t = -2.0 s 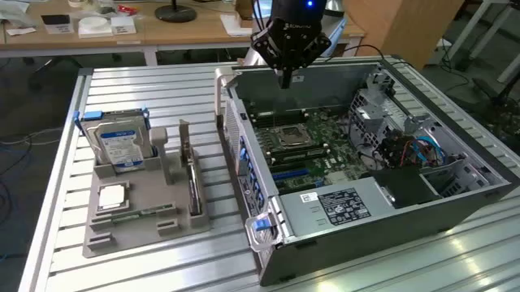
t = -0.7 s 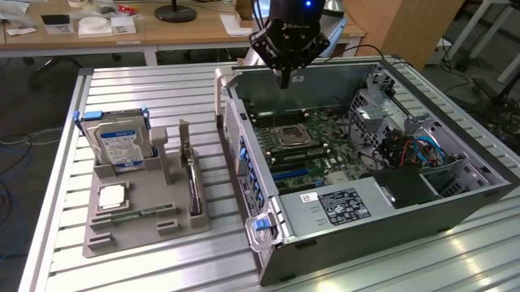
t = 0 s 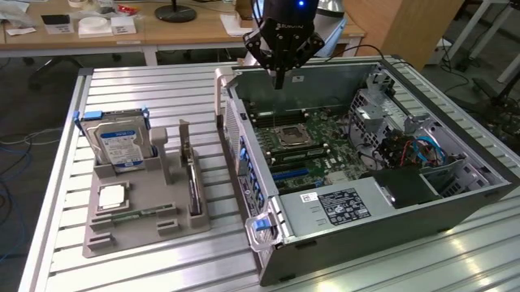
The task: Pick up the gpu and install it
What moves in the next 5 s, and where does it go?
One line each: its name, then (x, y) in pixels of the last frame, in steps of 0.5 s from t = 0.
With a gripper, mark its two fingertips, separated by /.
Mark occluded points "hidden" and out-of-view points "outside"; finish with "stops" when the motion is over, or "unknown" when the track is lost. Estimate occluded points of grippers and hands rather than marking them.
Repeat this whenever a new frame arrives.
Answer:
gripper: (276, 86)/(276, 86) (272, 87)/(271, 87) (267, 87)/(267, 87) (266, 87)/(266, 87) (265, 87)/(265, 87) (264, 87)/(264, 87) (263, 87)/(262, 87) (261, 88)/(261, 88) stops

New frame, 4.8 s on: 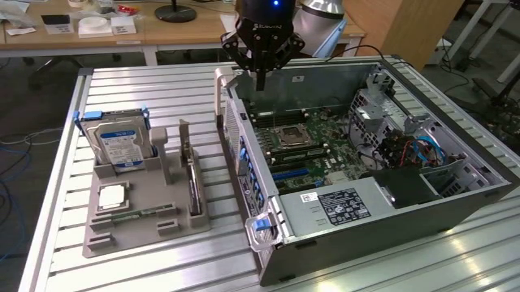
gripper: (258, 88)/(257, 88) (257, 88)/(256, 88) (256, 88)/(256, 88) (255, 88)/(255, 88) (254, 88)/(254, 88) (253, 88)/(252, 88) (252, 88)/(251, 88) (250, 88)/(250, 88) (246, 89)/(246, 89) (241, 89)/(241, 89) (236, 90)/(236, 90)

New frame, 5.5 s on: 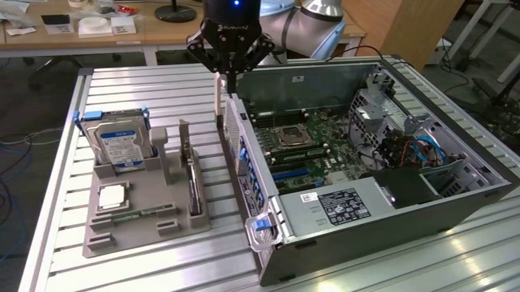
gripper: (230, 90)/(230, 90) (225, 91)/(225, 91) (221, 91)/(221, 91) (218, 92)/(217, 92) (216, 92)/(216, 92) (216, 92)/(216, 92) (215, 92)/(214, 92) (212, 92)/(212, 92) (208, 93)/(208, 93) (204, 93)/(204, 93) (201, 93)/(201, 93)

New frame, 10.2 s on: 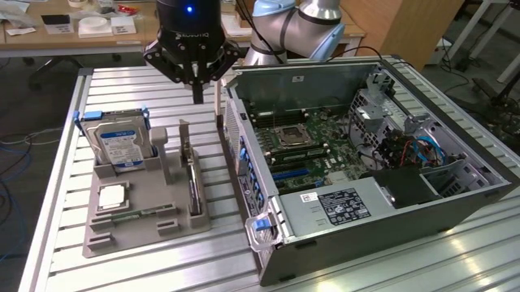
gripper: (198, 101)/(198, 101) (199, 104)/(198, 104) (198, 107)/(198, 107) (192, 108)/(191, 108) (186, 109)/(186, 109) (184, 112)/(183, 112) (182, 114)/(182, 114) stops

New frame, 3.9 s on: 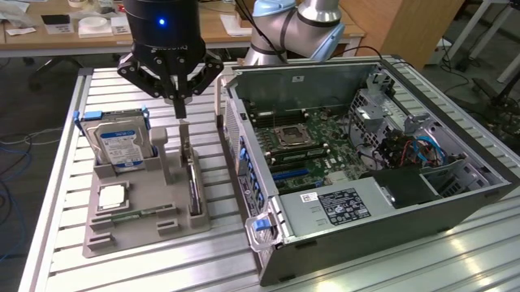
gripper: (181, 115)/(181, 115) (181, 115)/(181, 115) (181, 115)/(181, 115) (188, 115)/(174, 116) (192, 114)/(170, 116) (192, 115)/(170, 116) (192, 118)/(170, 119) (192, 118)/(170, 120) (192, 118)/(170, 120) (192, 121)/(171, 122) (193, 123)/(171, 125)

